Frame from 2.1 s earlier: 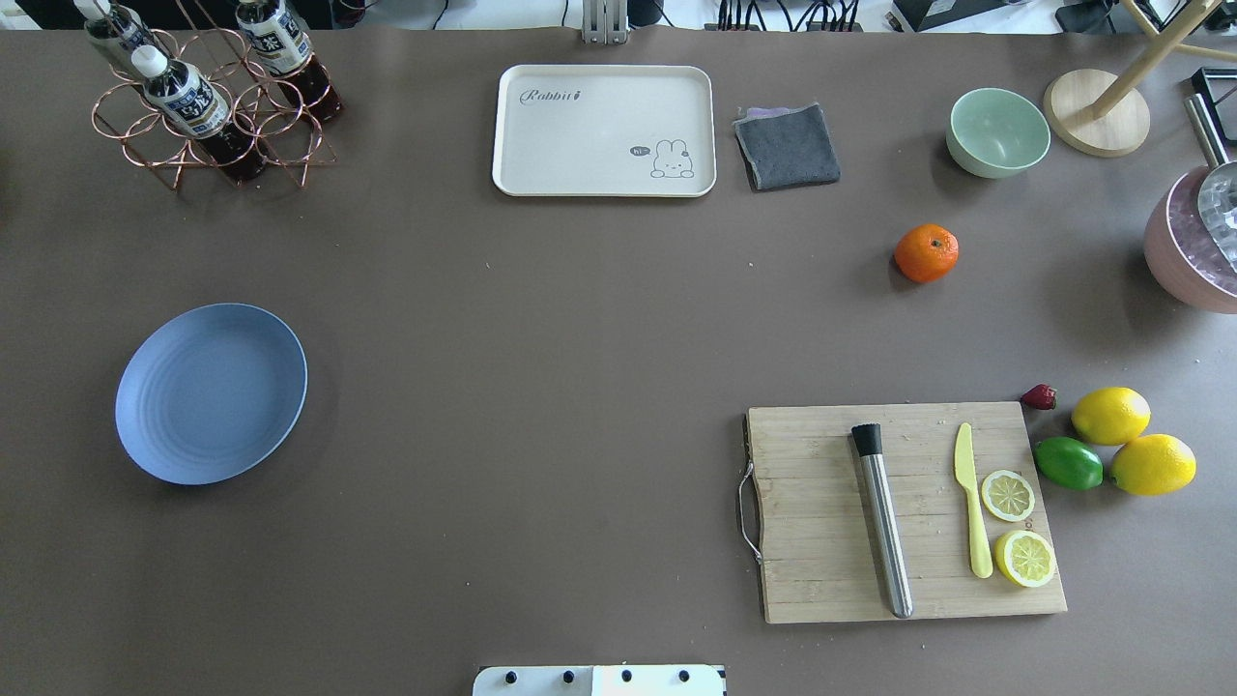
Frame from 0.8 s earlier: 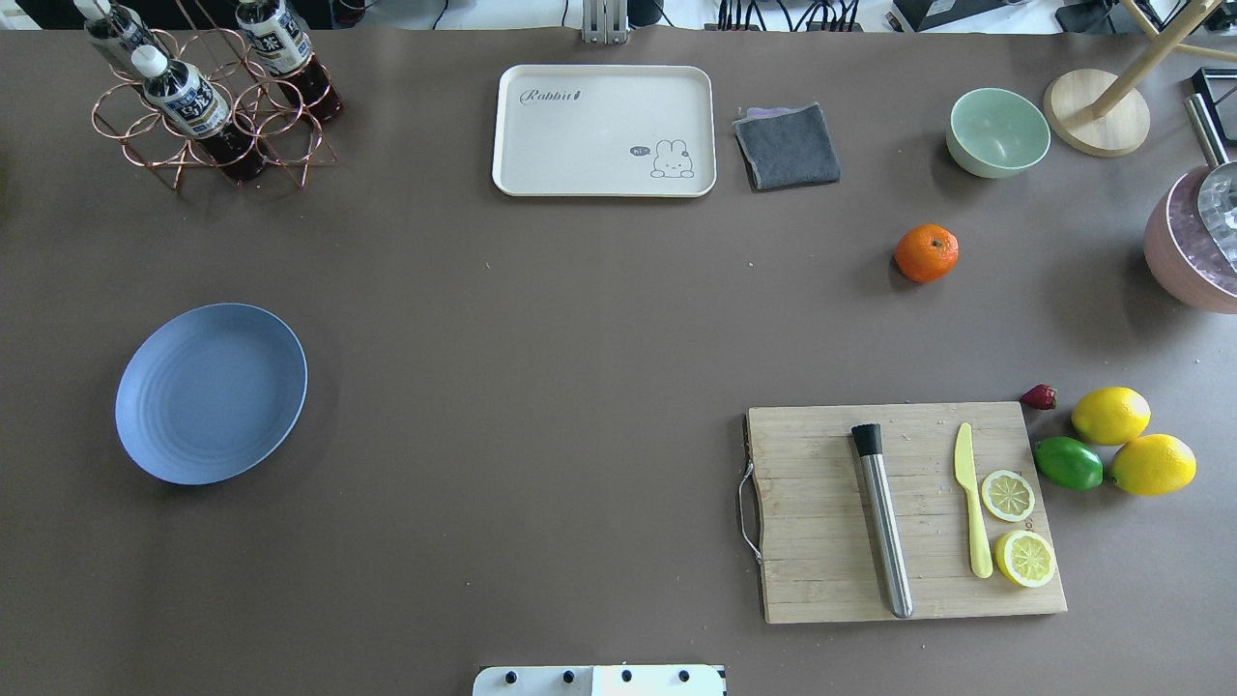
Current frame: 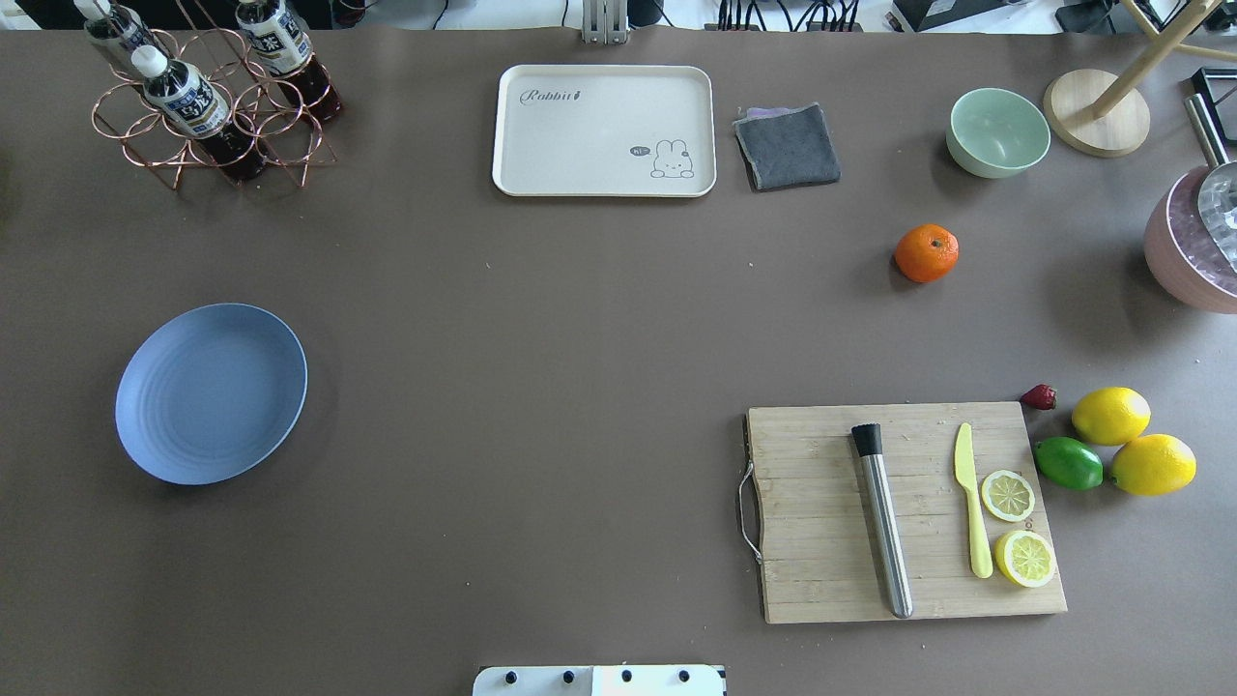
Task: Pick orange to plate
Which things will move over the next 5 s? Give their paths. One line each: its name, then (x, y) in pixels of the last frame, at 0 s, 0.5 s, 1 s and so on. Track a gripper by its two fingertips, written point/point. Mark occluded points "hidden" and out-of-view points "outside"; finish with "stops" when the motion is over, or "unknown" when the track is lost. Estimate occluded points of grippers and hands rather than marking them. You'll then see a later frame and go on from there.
blue plate: (211, 392) (211, 392) (211, 392) (211, 392) (211, 392) (211, 392) (211, 392) (211, 392) (221, 379) (290, 303) (414, 269)
robot's left gripper: outside outside outside outside/(0, 179) (30, 223)/(88, 227) (37, 290)/(93, 293) (108, 360)/(157, 361) (133, 373)/(155, 374) (144, 374)/(147, 374) (200, 304)/(201, 304) (344, 240)/(346, 240)
robot's right gripper: outside outside outside outside (1102, 243)/(1170, 248) (1009, 227)/(1075, 233) (999, 222)/(1065, 228) stops

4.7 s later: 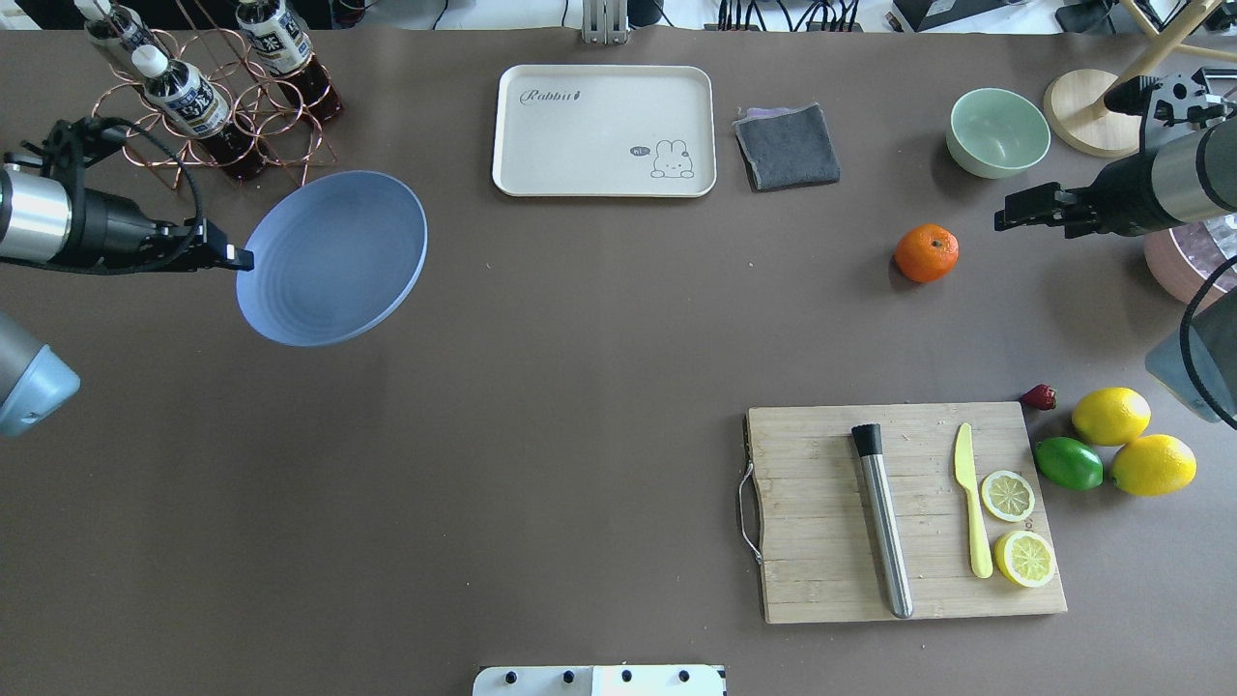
blue plate: (332, 257) (457, 275) (580, 298) (607, 319) (612, 334) stops
robot's left gripper: (246, 268)/(247, 268) (408, 256)/(409, 256) (500, 308)/(502, 307) (520, 324)/(522, 324) (507, 325)/(525, 323) (290, 255)/(356, 256) (29, 240)/(94, 255) outside/(33, 268) stops
robot's right gripper: (999, 222)/(1064, 228) (1000, 223)/(1066, 229) (1001, 223)/(1067, 230) (1001, 223)/(1067, 230) (1000, 222)/(1066, 228) (977, 212)/(1044, 219) (905, 196)/(974, 200) (909, 210)/(977, 208) (909, 226)/(976, 223) (901, 241)/(968, 238) (897, 255)/(963, 251)

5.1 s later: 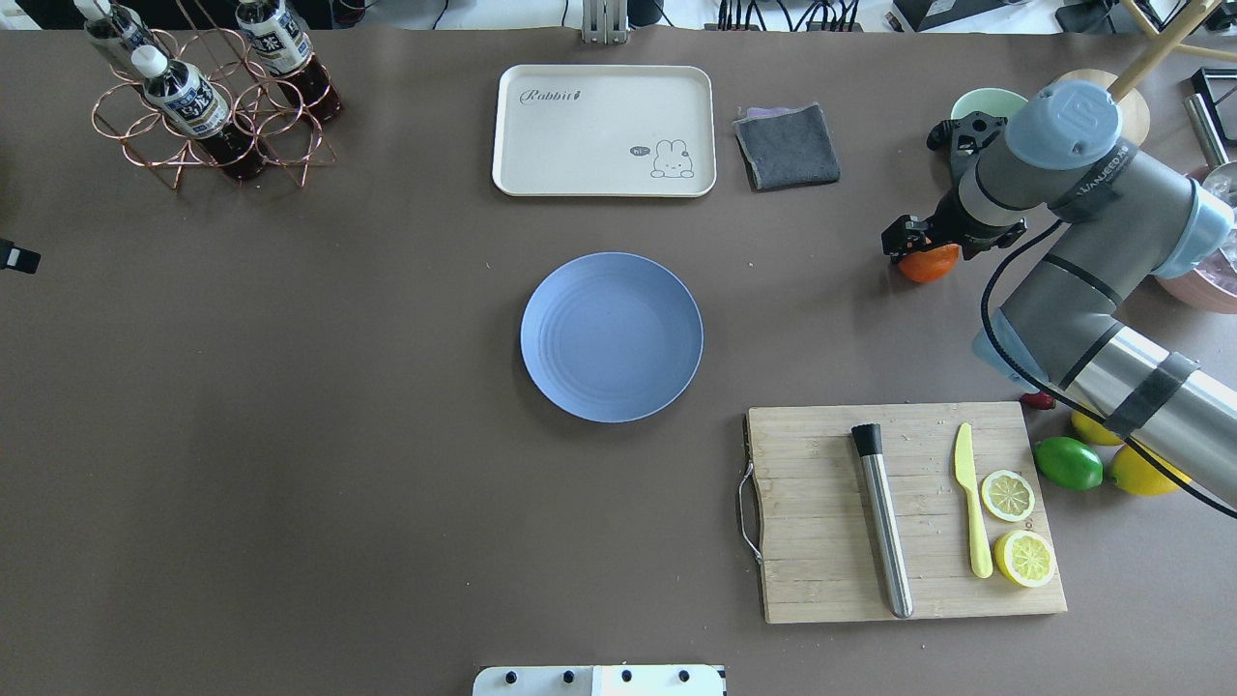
orange: (926, 253) (920, 251) (874, 241) (780, 252) (683, 299) (617, 340) stops
robot's left gripper: outside/(31, 267) outside/(31, 266) outside/(17, 270) outside outside outside outside outside outside outside outside
robot's right gripper: (897, 257)/(962, 253) (896, 257)/(951, 253) (839, 242)/(894, 245) (703, 258)/(759, 270) (612, 317)/(668, 330) (594, 343)/(648, 355) (588, 340)/(647, 350) (585, 300)/(656, 312) (705, 213)/(781, 220) (889, 179)/(967, 173) (1180, 191)/outside

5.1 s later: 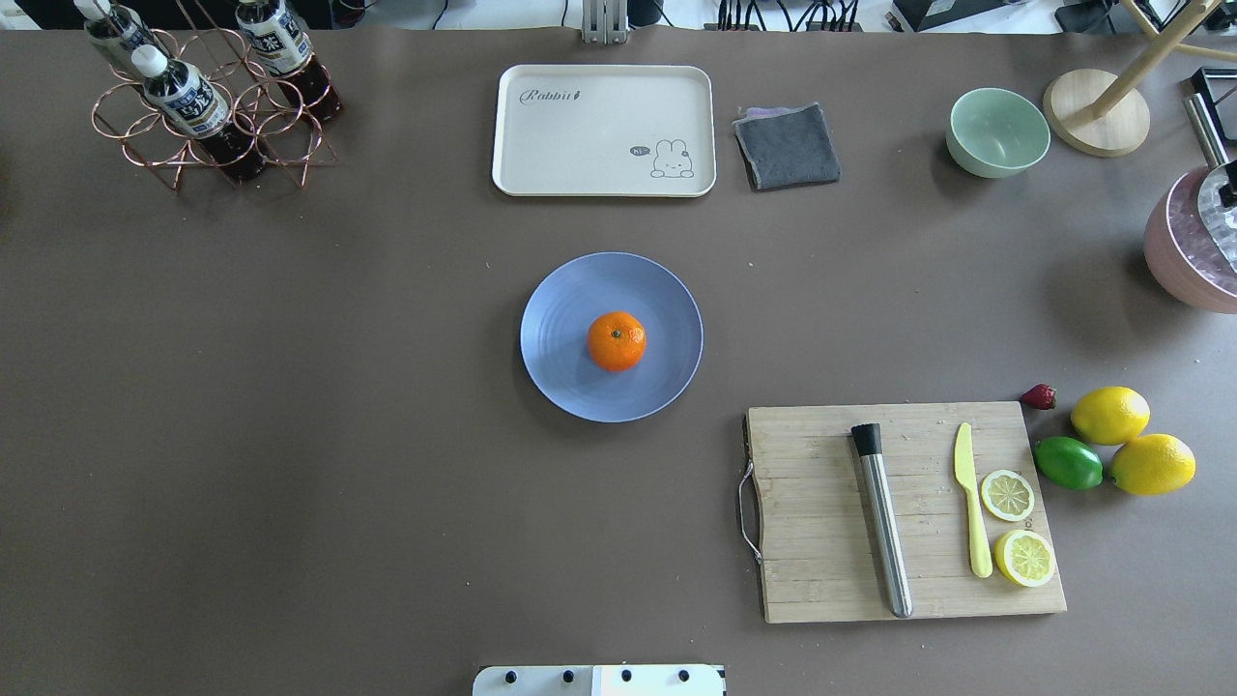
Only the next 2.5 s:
robot's right gripper: (1230, 200)/outside outside outside outside stops

